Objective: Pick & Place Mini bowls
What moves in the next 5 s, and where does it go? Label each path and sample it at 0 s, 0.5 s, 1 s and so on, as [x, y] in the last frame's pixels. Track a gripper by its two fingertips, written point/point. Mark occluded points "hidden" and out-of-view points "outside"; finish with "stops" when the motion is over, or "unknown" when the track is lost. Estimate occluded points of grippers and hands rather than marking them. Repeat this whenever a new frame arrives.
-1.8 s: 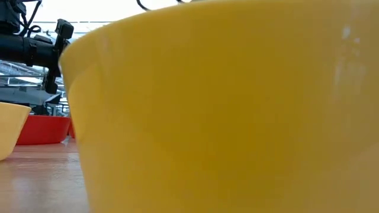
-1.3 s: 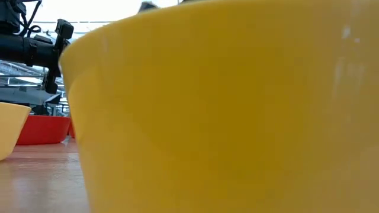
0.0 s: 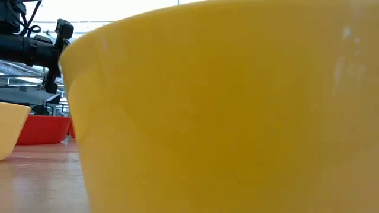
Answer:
left gripper: [110, 65]/[109, 70] [110, 65]/[109, 70] [110, 65]/[109, 70] [110, 65]/[109, 70] [110, 65]/[109, 70] [110, 64]/[110, 69] [115, 58]/[114, 63] [113, 72]/[111, 76] [99, 106]/[94, 109] [89, 123]/[79, 124] [89, 127]/[79, 126]

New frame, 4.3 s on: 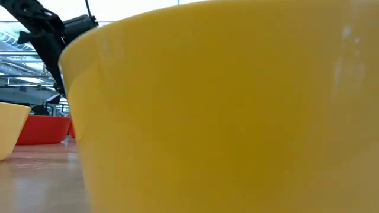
left gripper: [89, 119]/[79, 121] [89, 129]/[79, 128] [90, 123]/[80, 123] [98, 118]/[87, 118] [89, 129]/[80, 128] [84, 130]/[79, 129] [117, 110]/[113, 110] [151, 91]/[148, 92] [153, 98]/[150, 98] [155, 104]/[152, 104] [157, 109]/[153, 109]

